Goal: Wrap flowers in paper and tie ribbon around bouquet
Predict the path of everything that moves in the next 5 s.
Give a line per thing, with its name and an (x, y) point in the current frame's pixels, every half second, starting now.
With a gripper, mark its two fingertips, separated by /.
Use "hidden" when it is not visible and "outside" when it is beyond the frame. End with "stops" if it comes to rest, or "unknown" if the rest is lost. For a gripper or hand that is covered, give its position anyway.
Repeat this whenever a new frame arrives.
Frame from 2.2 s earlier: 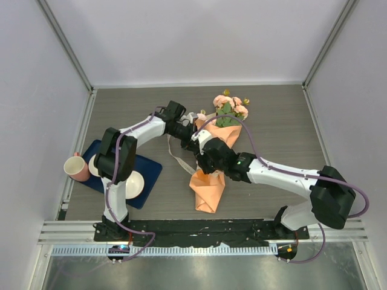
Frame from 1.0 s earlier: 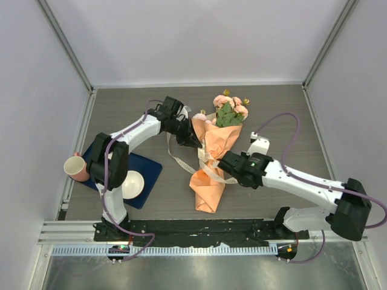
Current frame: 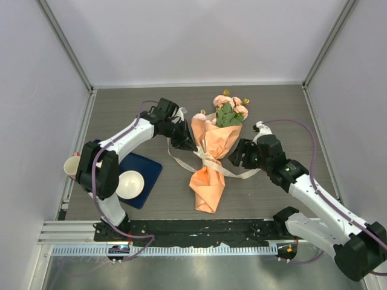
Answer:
cream ribbon: (208, 162) (206, 161) (205, 161) (206, 161) (207, 162) (210, 165) (214, 166) stops
robot's left gripper: (197, 150)/(197, 150) (195, 149)/(195, 149) (194, 153)/(194, 153) (196, 153)/(196, 153) (180, 155)/(181, 155) (179, 170)/(179, 170) (199, 179)/(199, 179) (184, 165)/(193, 164) (204, 148)/(209, 150) (209, 156)/(214, 159) (212, 161)/(214, 162)
robot's right gripper: (228, 158)/(241, 159) (216, 168)/(225, 166) (219, 170)/(219, 170) (212, 162)/(212, 162) (208, 164)/(208, 164) (207, 164)/(207, 164) (218, 165)/(218, 165) (219, 171)/(219, 171) stops

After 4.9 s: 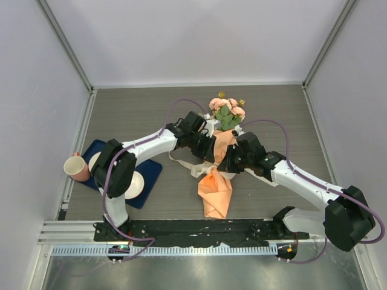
cream ribbon: (215, 168) (216, 168) (210, 167) (209, 167) stops
robot's left gripper: (212, 160)/(214, 162) (216, 162)/(216, 162) (215, 161)/(215, 161) (215, 166)/(215, 166) (214, 166)/(214, 166) (215, 166)/(215, 166) (215, 166)/(215, 166) (216, 167)/(216, 167) (208, 157)/(212, 157) (213, 154)/(214, 154) (212, 158)/(213, 158)
robot's right gripper: (218, 169)/(218, 169) (217, 168)/(217, 168) (219, 167)/(219, 167) (216, 163)/(216, 163) (222, 165)/(224, 166) (216, 164)/(222, 172) (214, 160)/(217, 167) (215, 164)/(216, 167) (216, 163)/(216, 163) (214, 160)/(217, 164) (216, 164)/(216, 164)

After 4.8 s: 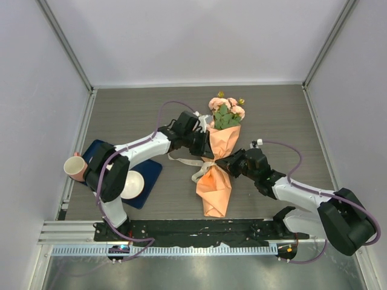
robot's left gripper: (213, 157)/(214, 157) (212, 161)/(213, 161) (211, 165)/(214, 166) (214, 165)/(216, 166) (215, 159)/(215, 159) (218, 154)/(218, 154) stops
robot's right gripper: (216, 162)/(216, 162) (218, 164)/(218, 164) (219, 165)/(219, 165) (220, 165)/(220, 165) (222, 169)/(222, 169) (223, 167)/(225, 169) (219, 158)/(227, 155) (212, 160)/(221, 157) (216, 158)/(217, 158) (215, 157)/(222, 156) (215, 157)/(224, 156)

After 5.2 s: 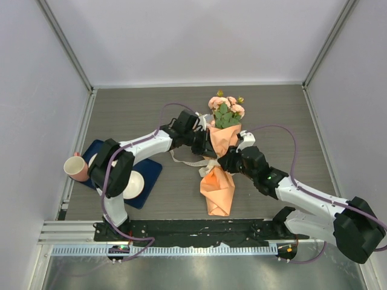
robot's left gripper: (216, 157)/(216, 157) (217, 156)/(217, 156) (218, 157)/(218, 157) (218, 156)/(218, 156) (218, 155)/(218, 155) (198, 159)/(209, 156) (199, 171)/(209, 169) (202, 171)/(212, 170) (207, 168)/(212, 167) (205, 172)/(205, 172) (189, 178)/(189, 178)
robot's right gripper: (219, 160)/(223, 160) (219, 167)/(224, 167) (218, 162)/(227, 160) (214, 158)/(223, 156) (215, 158)/(219, 157) (220, 156)/(220, 156) (220, 155)/(220, 155) (220, 155)/(220, 155) (220, 155)/(220, 155) (227, 156)/(227, 156) (237, 159)/(237, 159)

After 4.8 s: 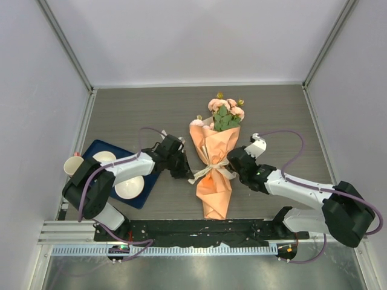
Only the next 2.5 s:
flower bouquet in orange paper: (217, 153) (223, 153) (229, 152) stops
cream ribbon: (210, 167) (218, 167) (225, 167) (227, 166) (223, 166) (219, 166)
robot's left gripper: (193, 177)/(193, 177) (182, 182)/(182, 182) (188, 180)/(197, 175) (213, 183)/(221, 170) (221, 177)/(224, 170) (222, 177)/(222, 177)
robot's right gripper: (234, 158)/(234, 158) (255, 157)/(255, 157) (256, 154)/(256, 154) stops

